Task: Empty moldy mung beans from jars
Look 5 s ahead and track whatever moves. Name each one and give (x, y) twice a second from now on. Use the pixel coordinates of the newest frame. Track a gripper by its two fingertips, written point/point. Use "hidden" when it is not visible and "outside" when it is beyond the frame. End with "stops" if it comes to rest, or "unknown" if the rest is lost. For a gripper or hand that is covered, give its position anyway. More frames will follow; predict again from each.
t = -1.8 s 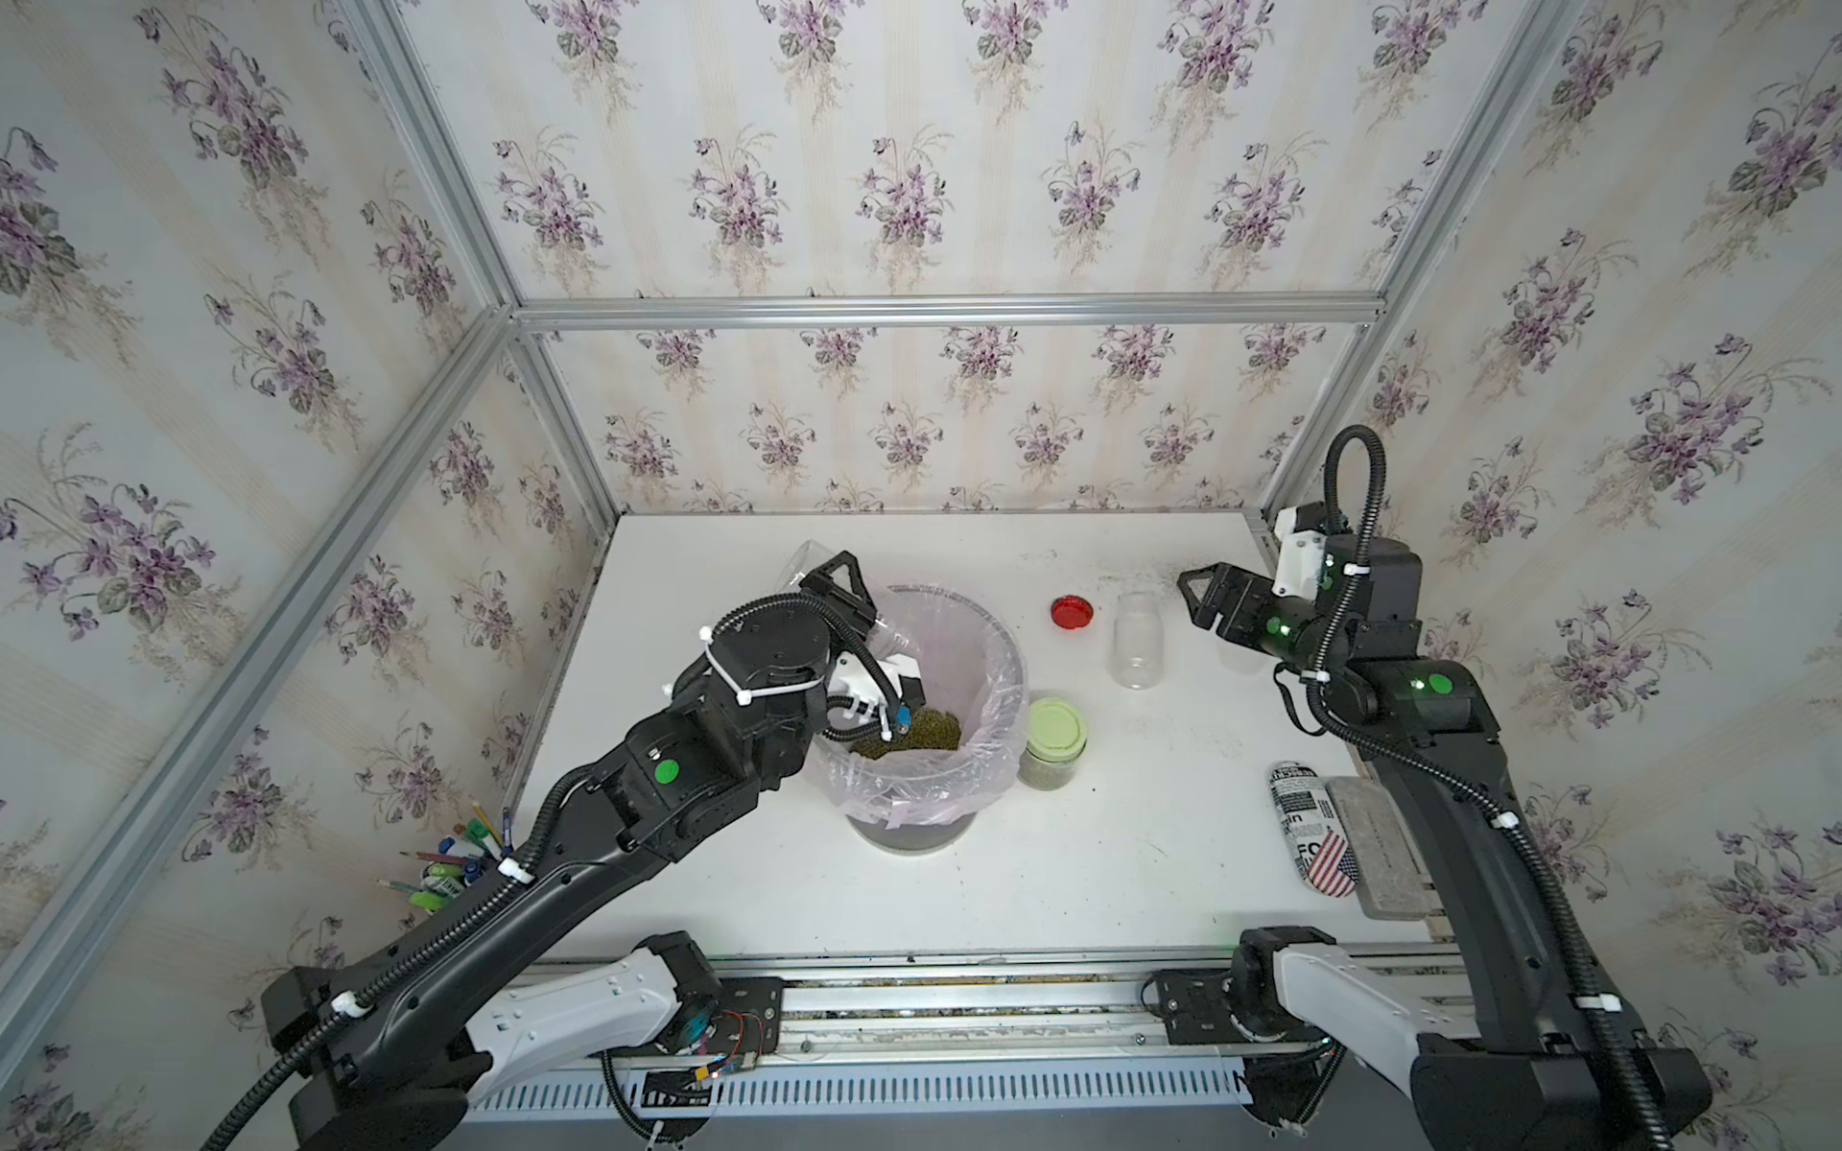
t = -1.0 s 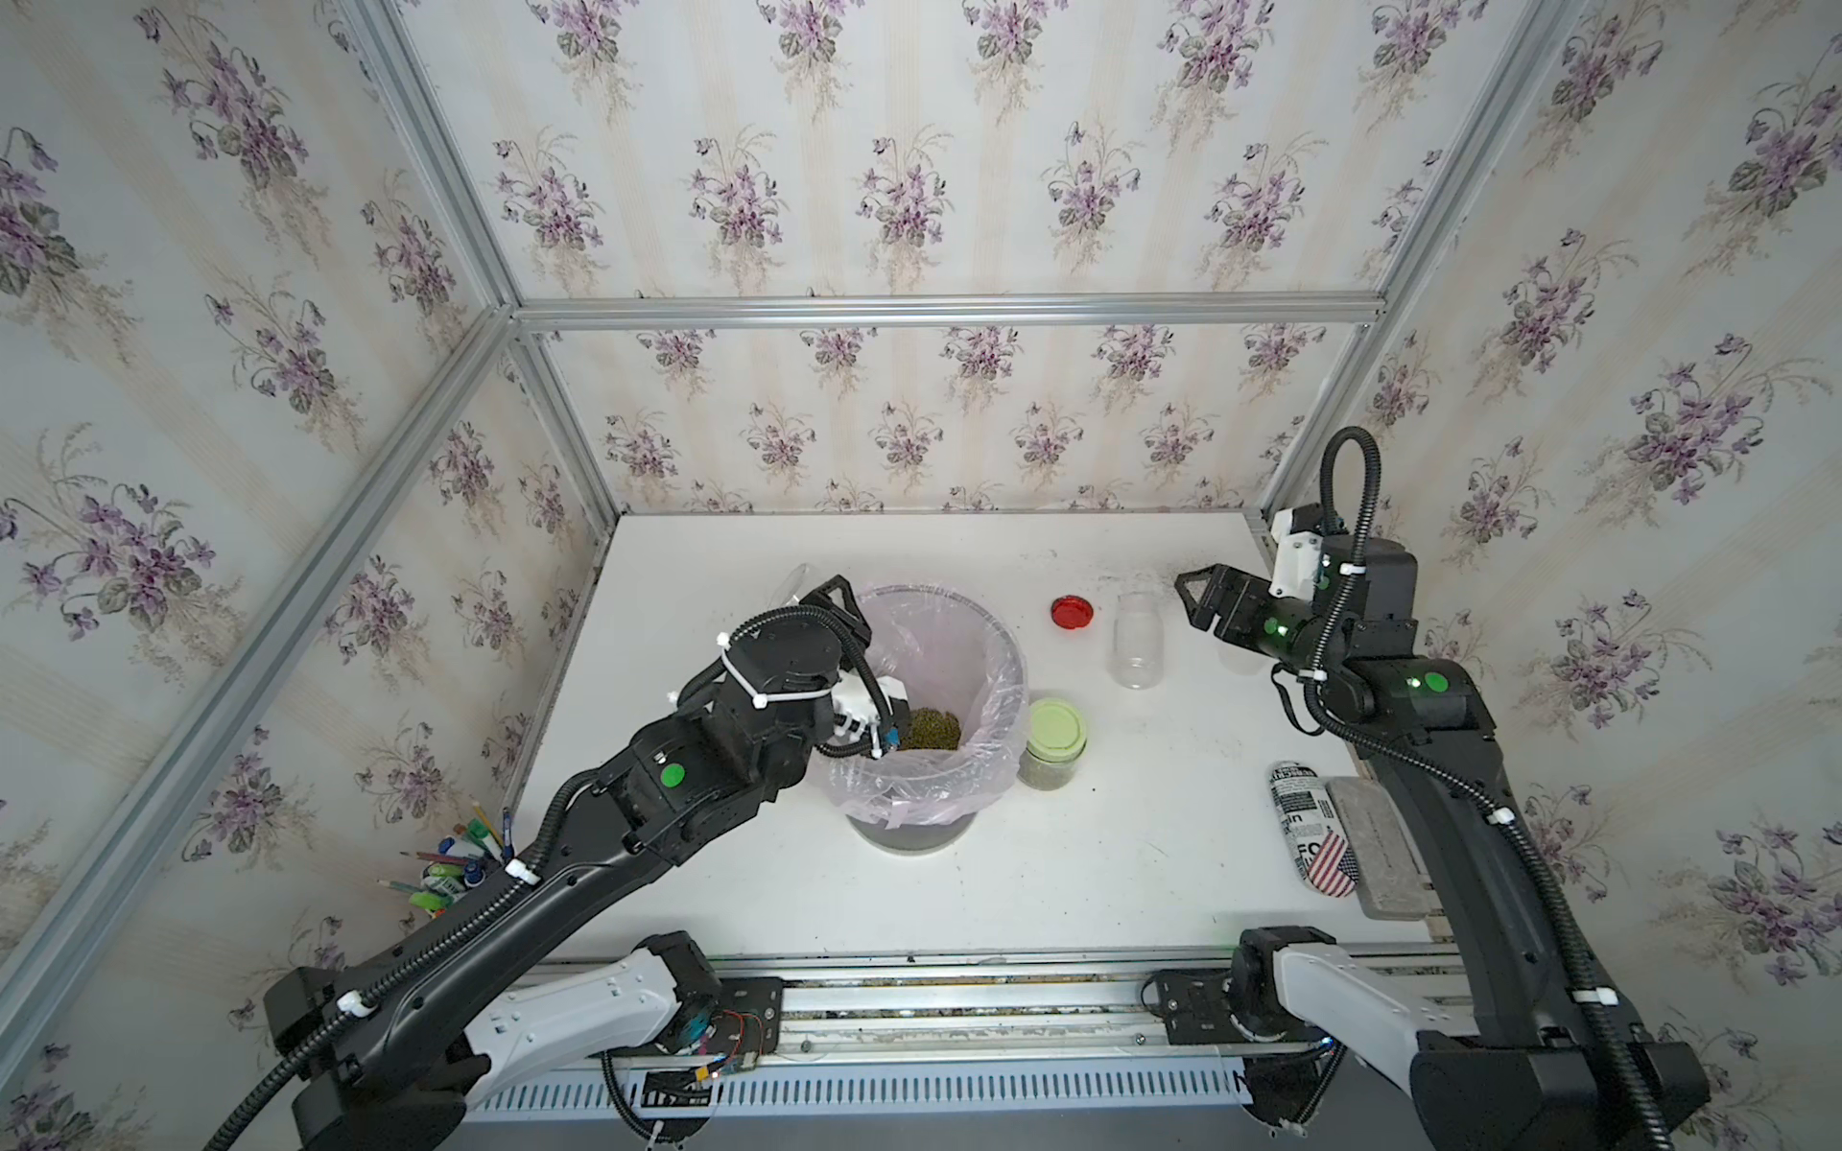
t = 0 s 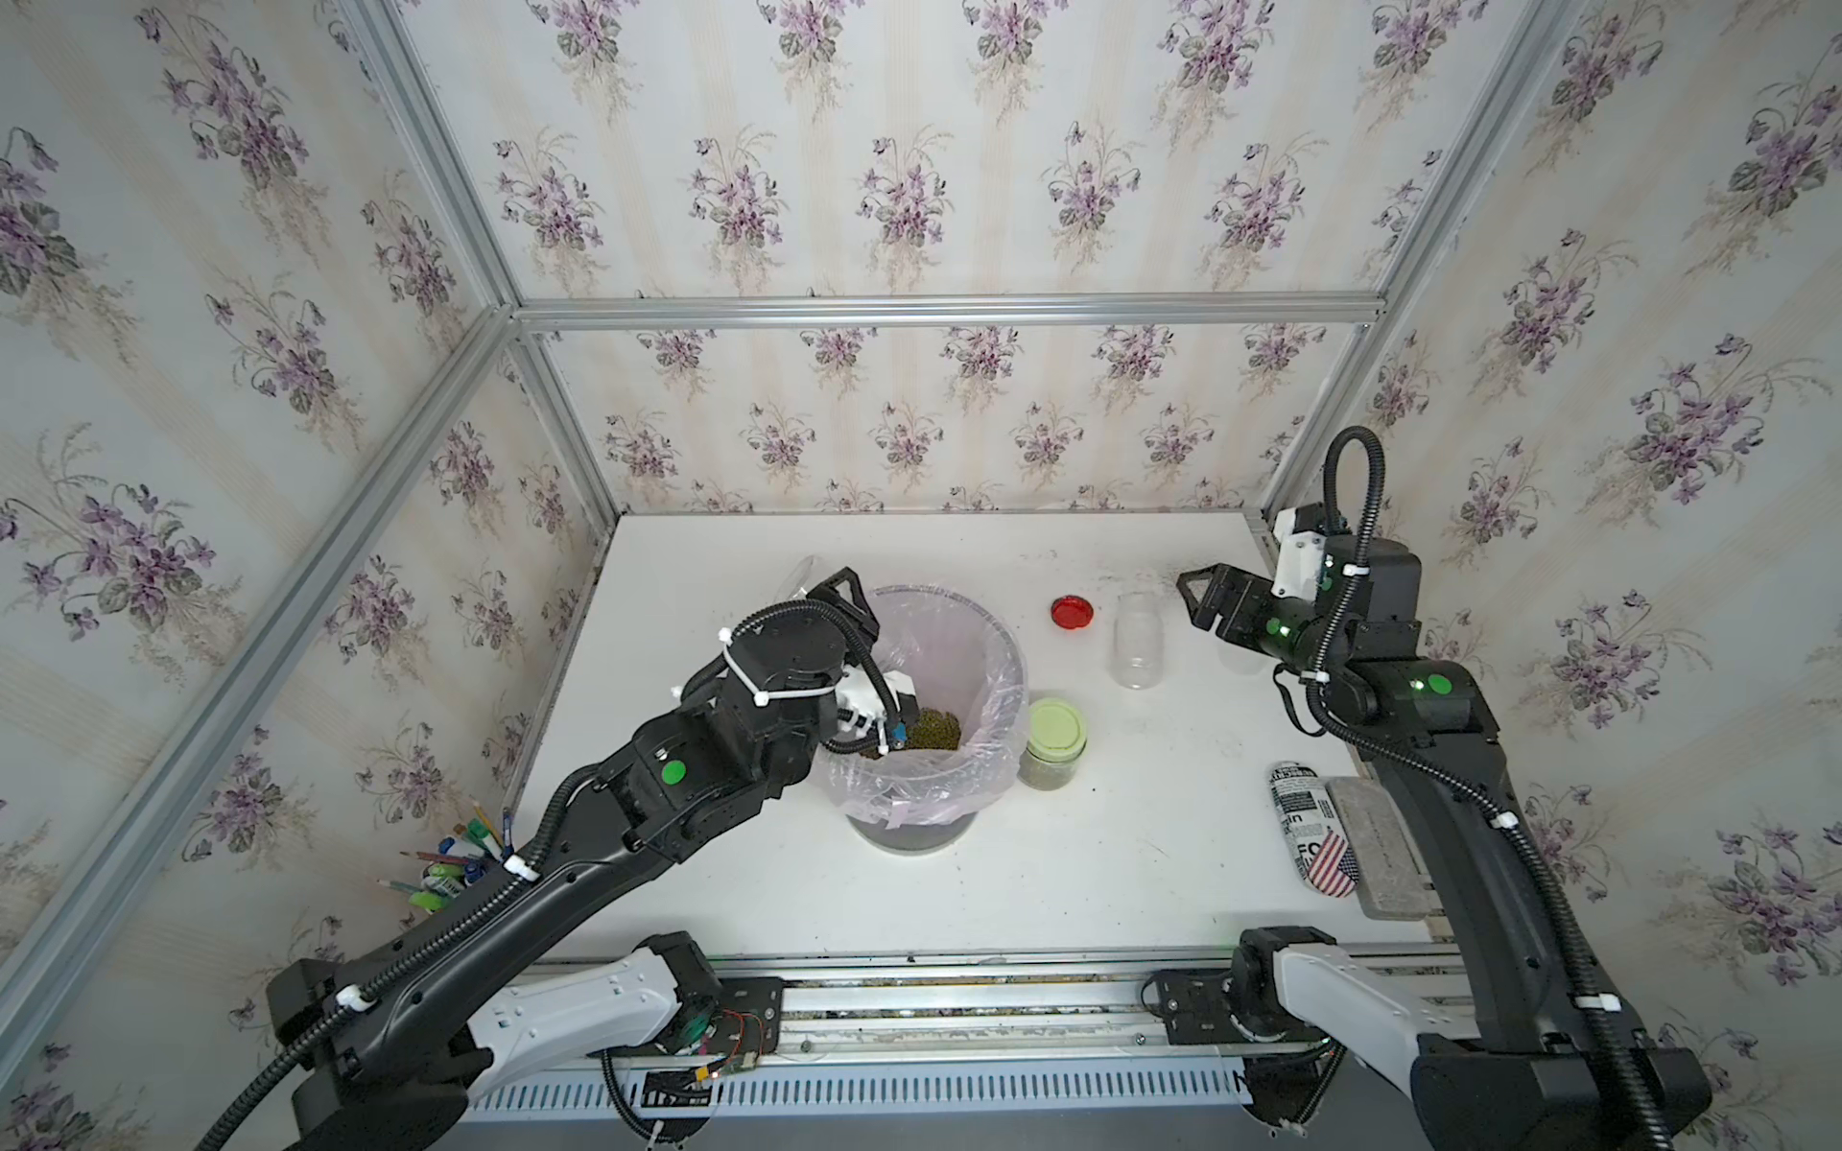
clear empty jar: (823, 601) (826, 606) (823, 602) (824, 602) (830, 613) (832, 612) (830, 602) (830, 594) (853, 611) (915, 619) (903, 626)
robot's left gripper: (848, 575)/(811, 609) (842, 581)/(804, 616) (843, 579)/(805, 613) (845, 577)/(806, 611) (839, 579)/(801, 614) (851, 578)/(813, 612) (849, 567)/(814, 602) (847, 567)/(823, 612) (866, 591)/(871, 651) (885, 594)/(905, 655) (884, 570)/(912, 627)
robot's right gripper: (1185, 580)/(1244, 601) (1181, 581)/(1239, 602) (1182, 583)/(1240, 604) (1180, 585)/(1239, 606) (1180, 587)/(1238, 607) (1180, 587)/(1238, 608) (1182, 582)/(1241, 604) (1185, 580)/(1244, 602) (1186, 575)/(1245, 597) (1178, 563)/(1233, 583) (1157, 556)/(1206, 571)

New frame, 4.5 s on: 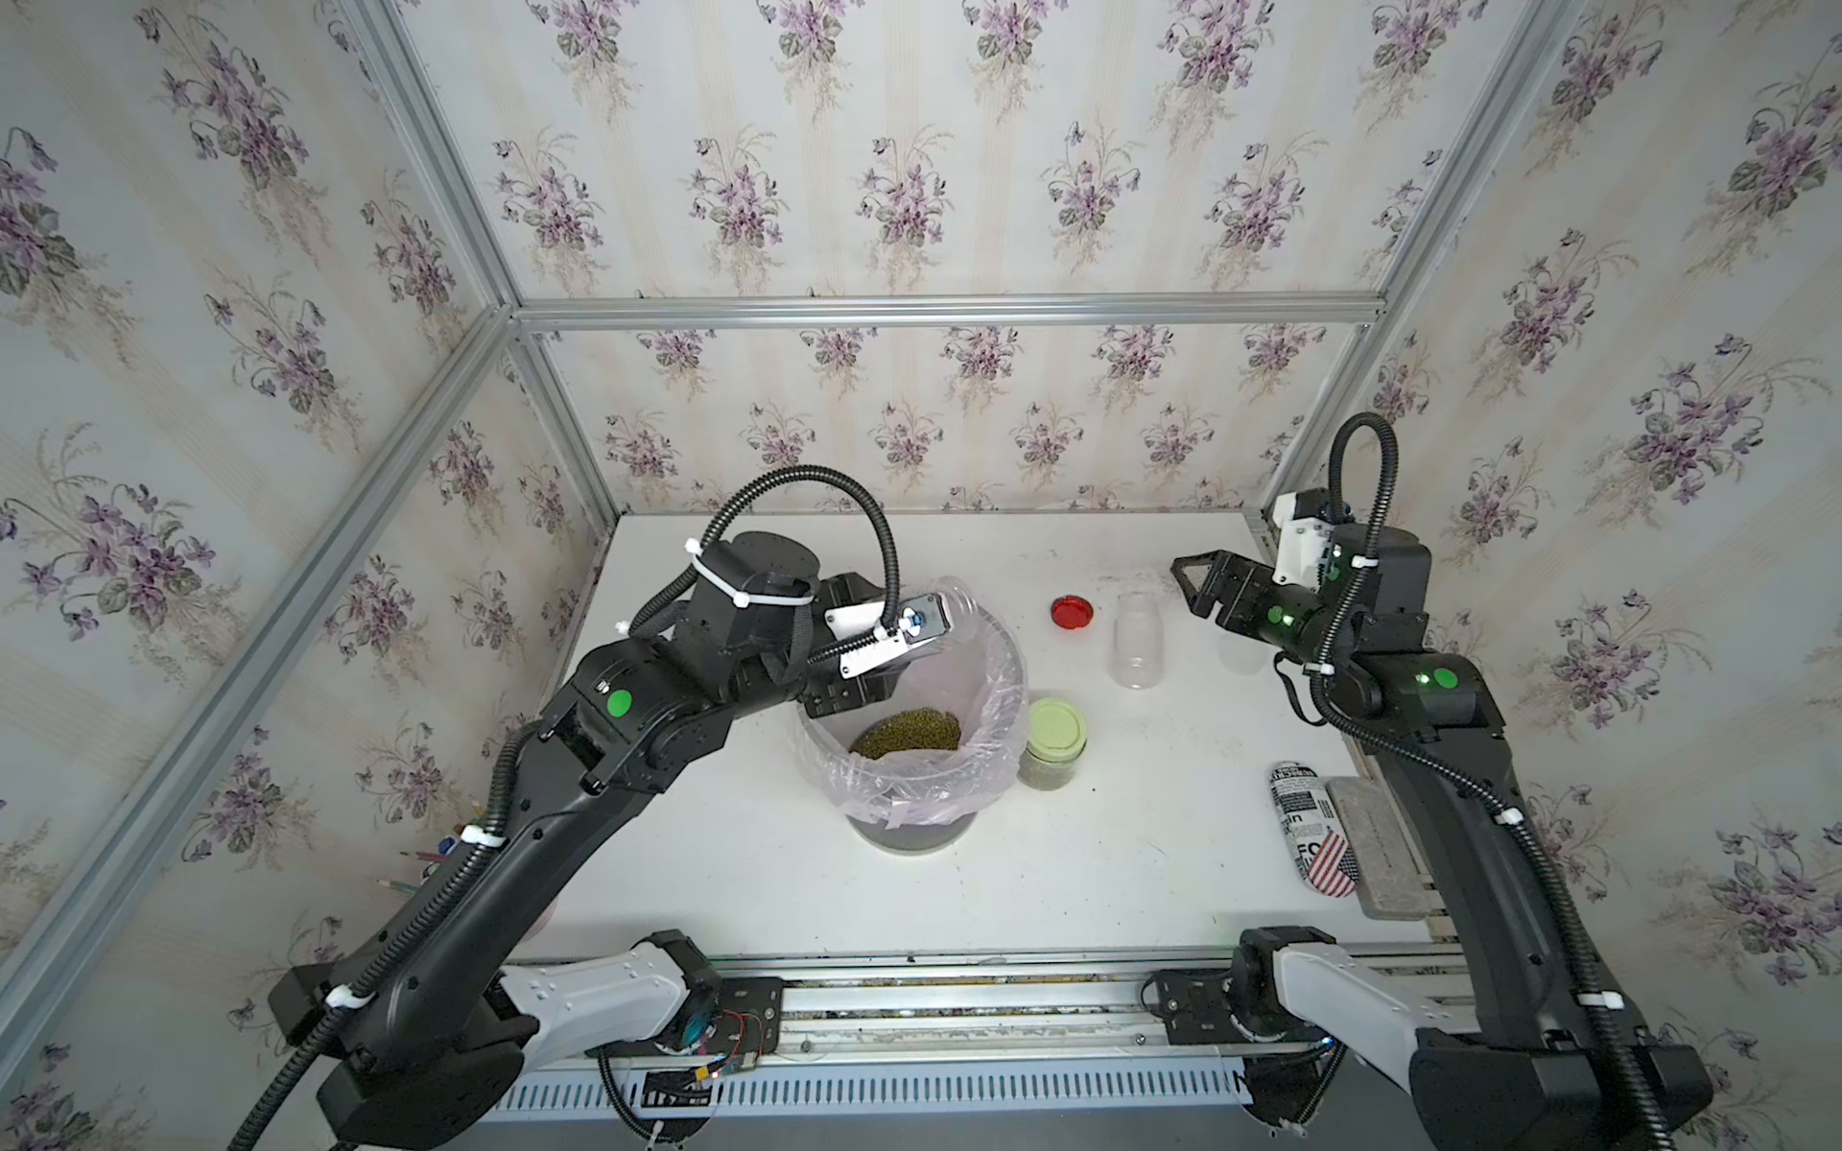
clear empty jar: (915, 619) (904, 626) (892, 633) (869, 613) (861, 607) (864, 615) (865, 621) (875, 617) (891, 609) stops
robot's left gripper: (884, 596)/(904, 658) (887, 571)/(915, 628) (859, 614)/(867, 675) (874, 567)/(859, 612) (888, 559)/(875, 600) (895, 573)/(879, 614) (888, 573)/(870, 614) (896, 578)/(876, 618) (904, 563)/(873, 627) (825, 513)/(834, 593) (756, 497)/(814, 584)
robot's right gripper: (1179, 565)/(1235, 585) (1157, 556)/(1206, 571) (1103, 533)/(1143, 537) (981, 558)/(1019, 551) (905, 602)/(950, 586) (888, 625)/(920, 609) (875, 642)/(914, 621) (879, 657)/(905, 641) (874, 655)/(899, 638) (889, 639)/(917, 619) (870, 662)/(901, 633)

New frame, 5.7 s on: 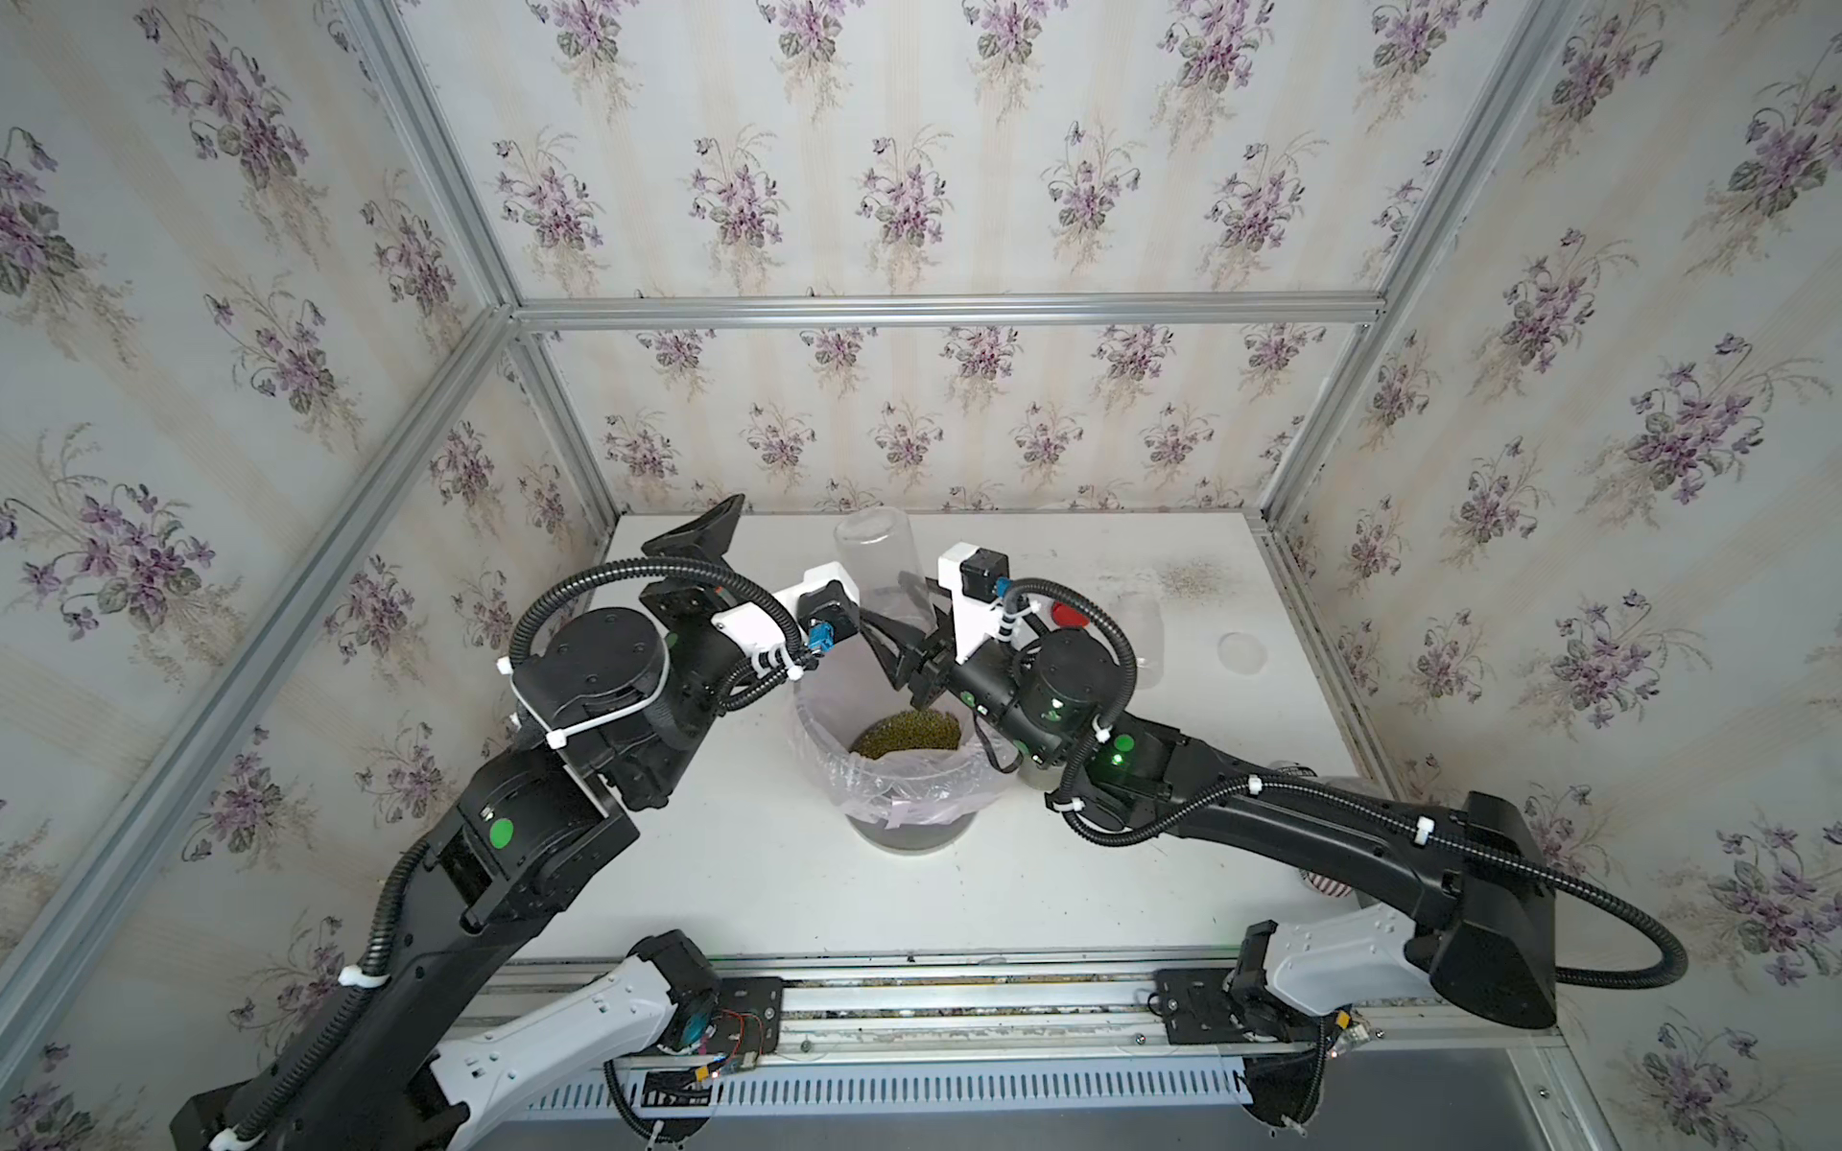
clear empty jar: (884, 570) (880, 522) (899, 489) (1007, 515) (1115, 542) (1181, 569) (1182, 597) (1181, 617) (1178, 628) stops
robot's left gripper: (742, 499)/(808, 584) (729, 490)/(799, 575) (696, 483)/(788, 559) (614, 501)/(740, 523) (569, 532)/(692, 513) (535, 550)/(658, 528) (559, 556)/(678, 540) (563, 558)/(680, 544) (583, 554)/(696, 546) stops
robot's right gripper: (861, 605)/(899, 577) (870, 614)/(909, 589) (855, 544)/(886, 531) (894, 573)/(920, 570) (1062, 507)/(1090, 520) (1157, 600)/(1196, 613) (1178, 617)/(1217, 630) (1175, 627)/(1212, 640) (1166, 639)/(1202, 652) stops

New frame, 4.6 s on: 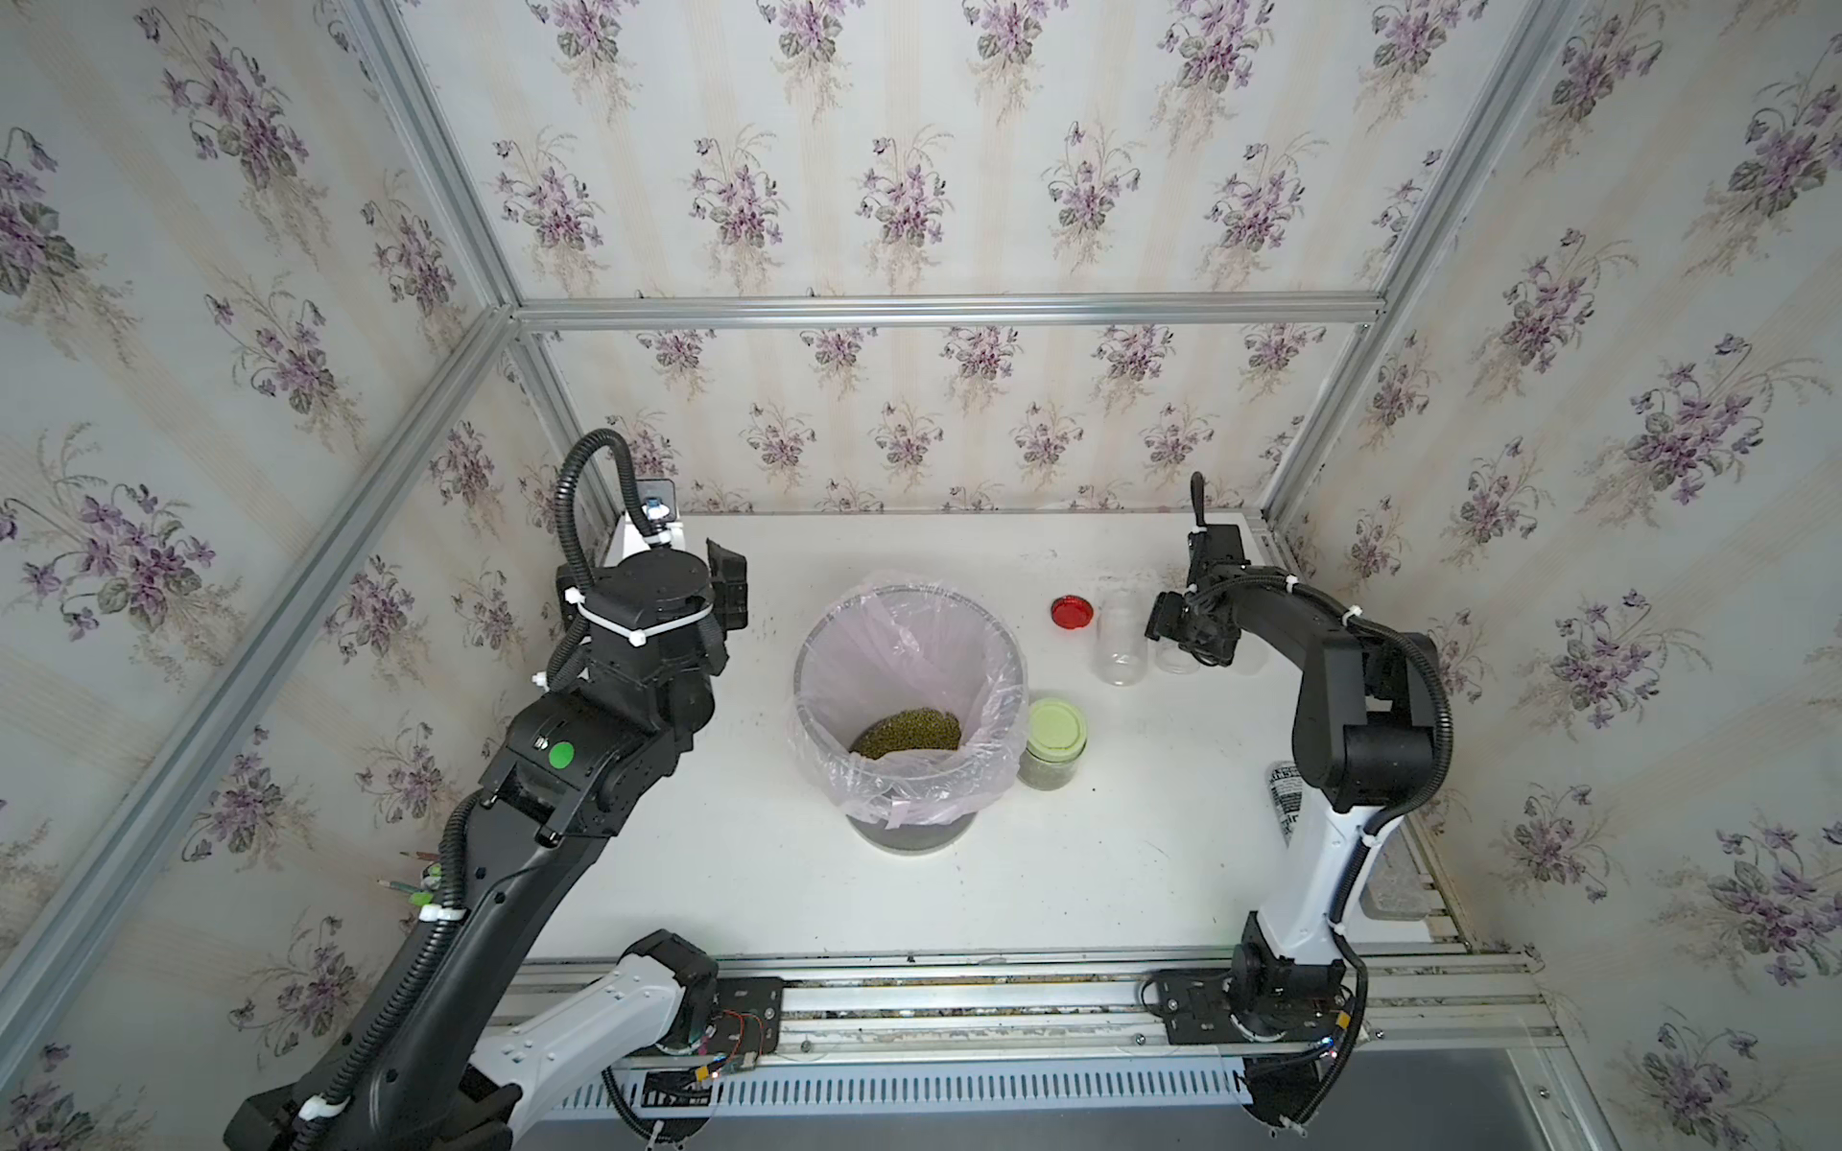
robot's left gripper: (593, 553)/(705, 547) (595, 553)/(706, 547) (576, 543)/(692, 532) (592, 554)/(706, 541) (638, 550)/(743, 538) (636, 572)/(742, 562) (621, 576)/(728, 568) stops
robot's right gripper: (1155, 633)/(1202, 651) (1162, 623)/(1208, 641) (1178, 585)/(1228, 604) (1168, 572)/(1243, 597) (1158, 562)/(1236, 583) (1147, 587)/(1221, 607) (1134, 573)/(1203, 593) (1083, 643)/(1152, 649) (1042, 713)/(1117, 706) (1029, 732)/(1102, 722) (1018, 731)/(1089, 721)

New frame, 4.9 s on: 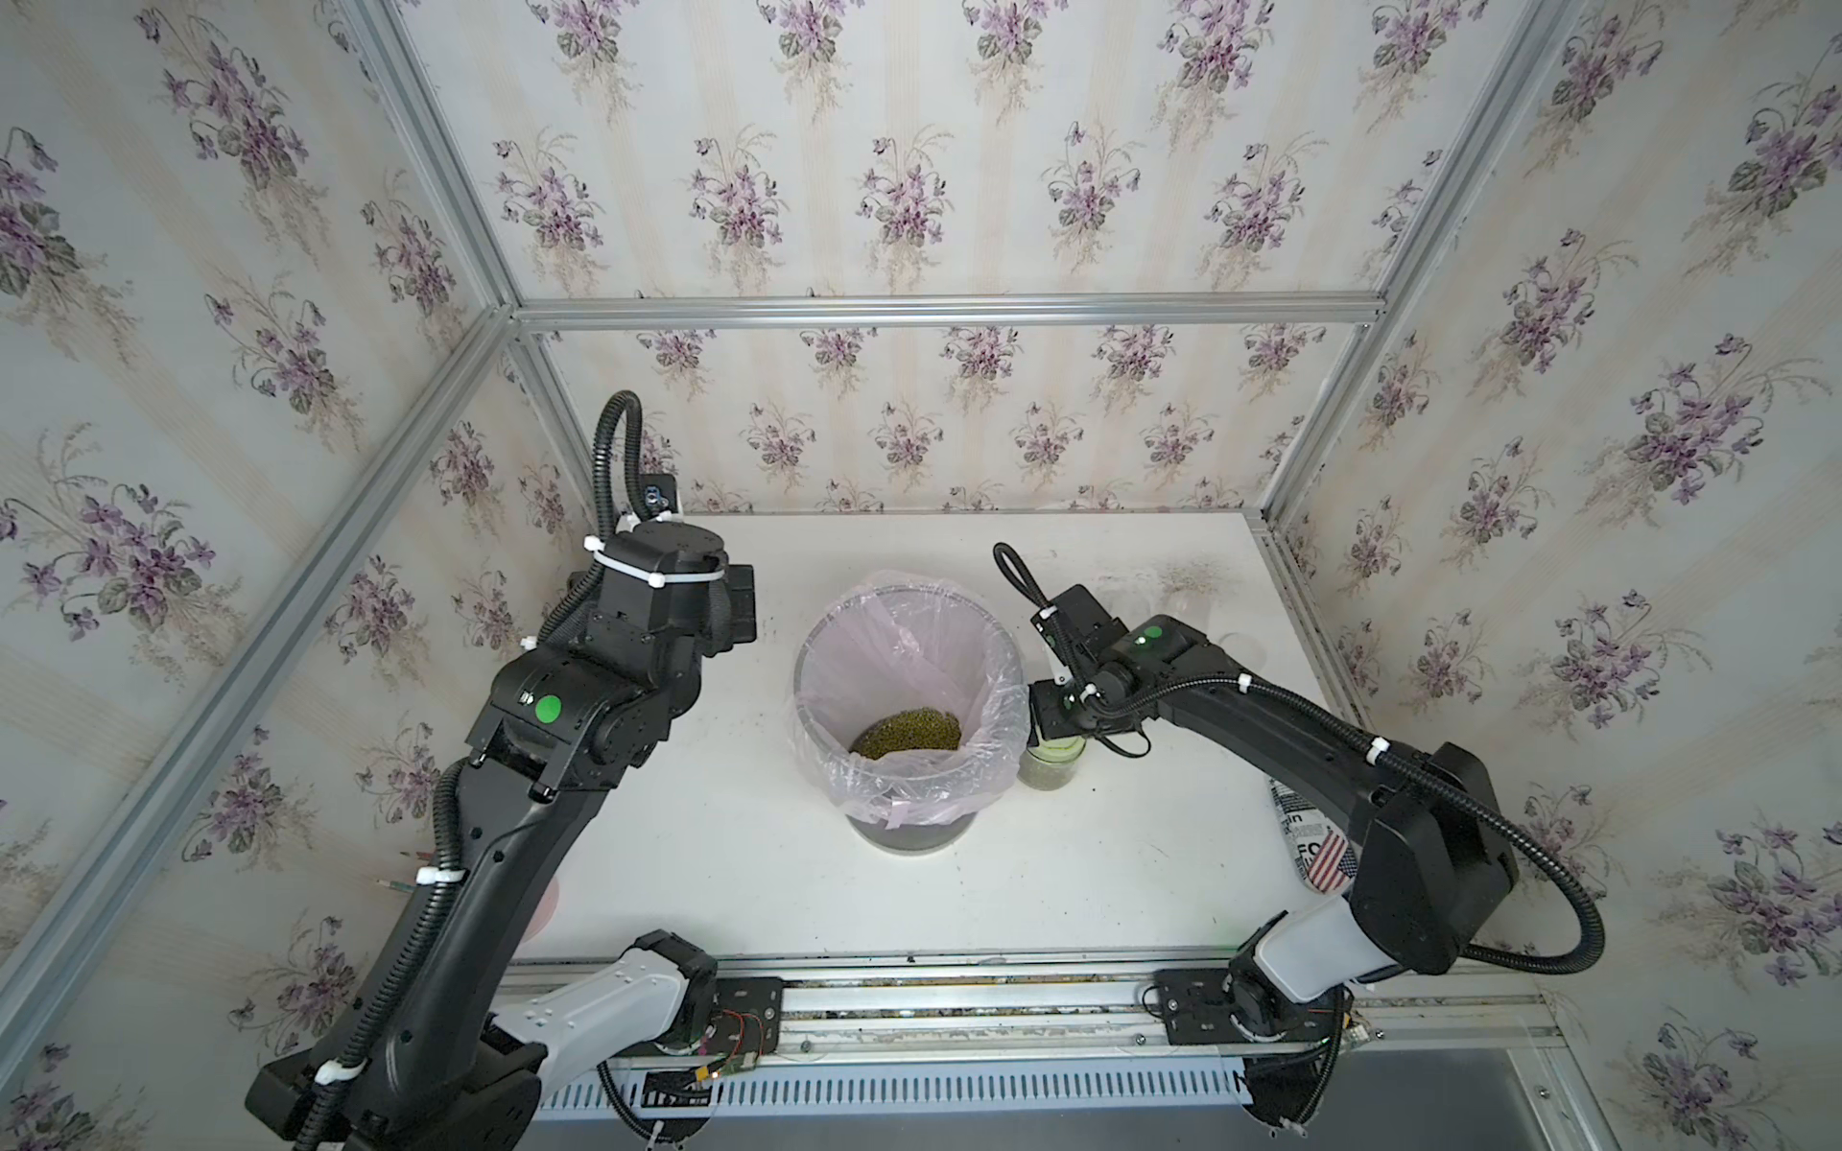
green-lidded jar of mung beans: (1050, 742) (1050, 742) (1056, 742) (1062, 740) (1062, 740) (1062, 741) (1064, 735) (1074, 693) (1086, 619) (1074, 553) (1032, 544)
robot's left gripper: (616, 578)/(723, 573) (616, 578)/(723, 573) (615, 578)/(723, 573) (618, 578)/(725, 573) (617, 575)/(724, 570) (618, 576)/(725, 571) (610, 559)/(720, 554) (626, 535)/(739, 544) (655, 528)/(764, 556) (738, 537)/(826, 594) (801, 555)/(865, 644)
robot's right gripper: (1019, 729)/(1090, 720) (1020, 737)/(1091, 726) (1025, 736)/(1095, 726) (1031, 732)/(1101, 723) (1032, 733)/(1097, 723) (1034, 738)/(1099, 729) (1040, 736)/(1096, 728) (1056, 683)/(1117, 680) (1077, 603)/(1140, 606) (1078, 533)/(1142, 538) (1038, 518)/(1095, 519)

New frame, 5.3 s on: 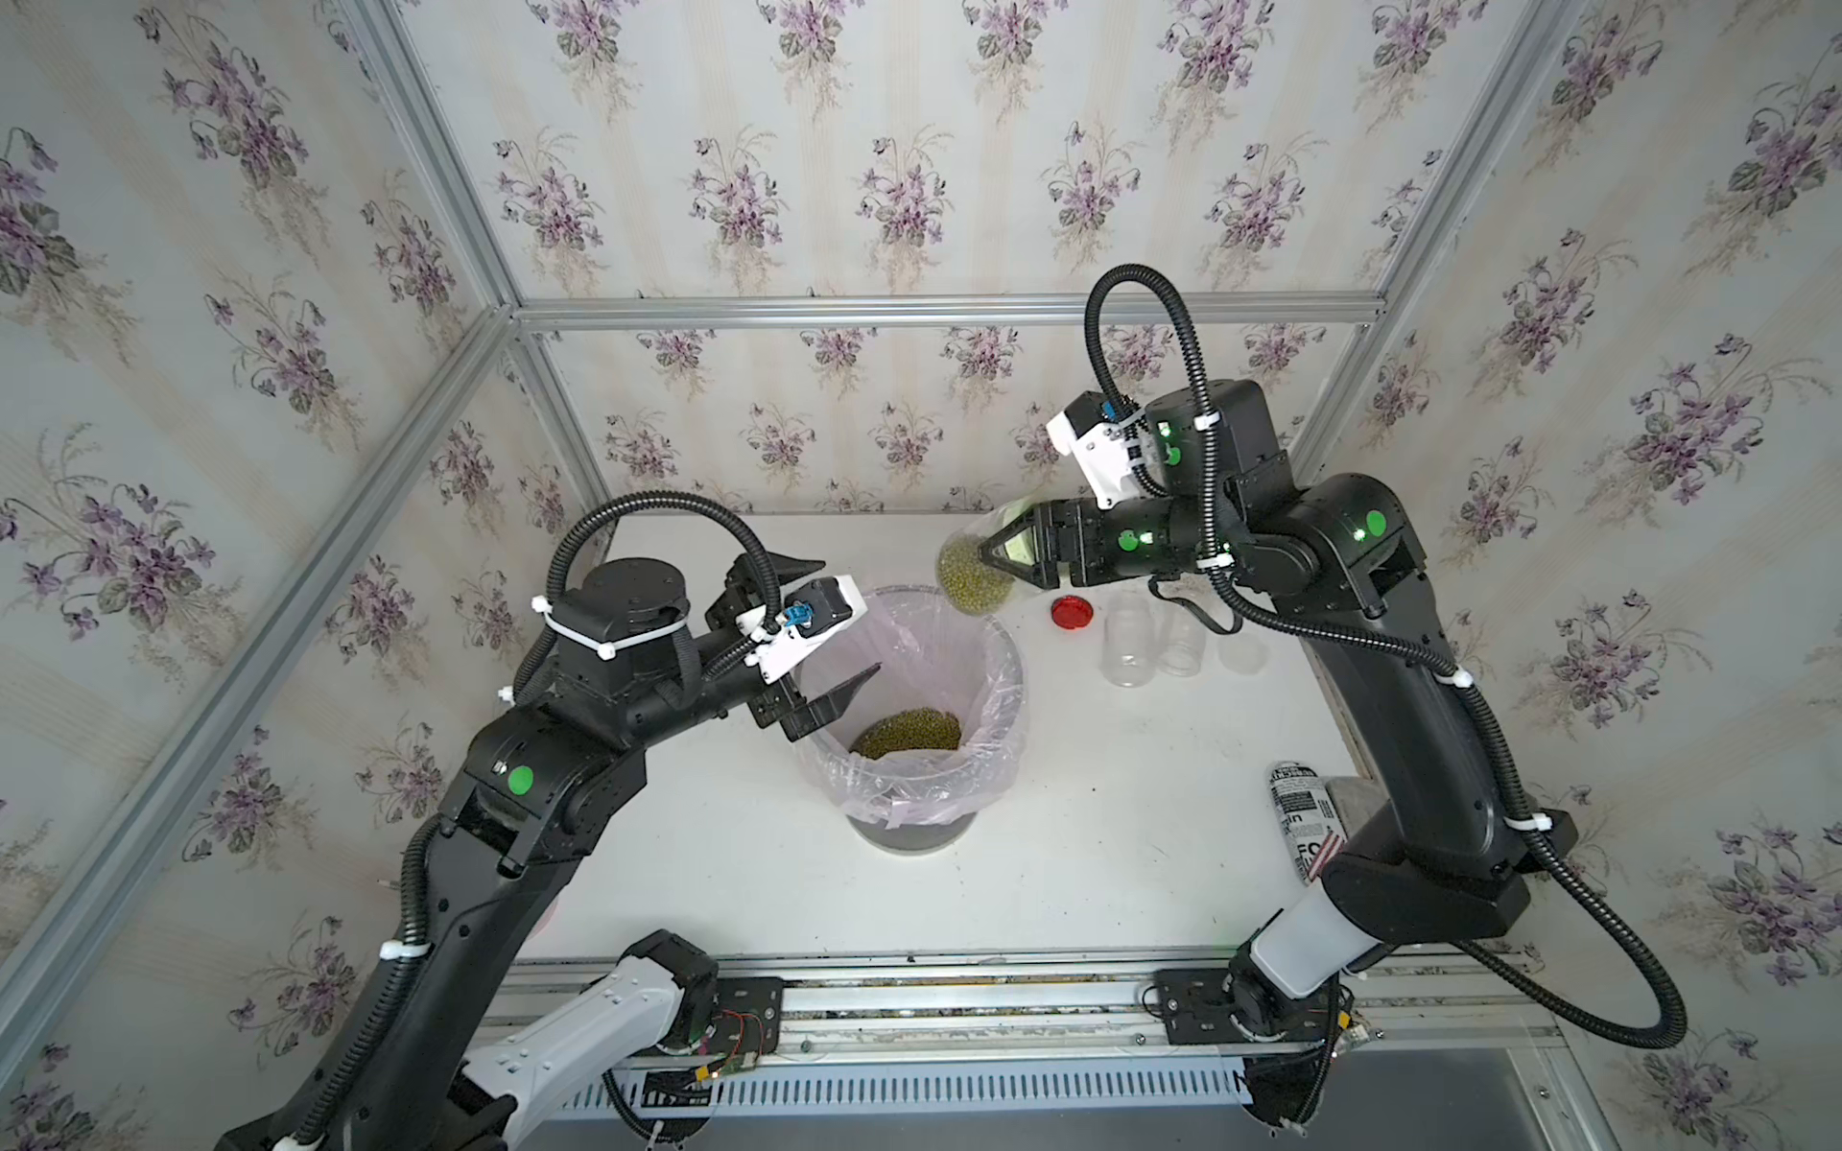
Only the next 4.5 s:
green-lidded jar of mung beans: (987, 561) (946, 583) (908, 603) (889, 607) stops
robot's left gripper: (822, 566)/(873, 664) (854, 566)/(895, 666) stops
robot's right gripper: (991, 549)/(1044, 544) (942, 574)/(992, 562) (899, 595)/(947, 579) (881, 607)/(930, 589) stops

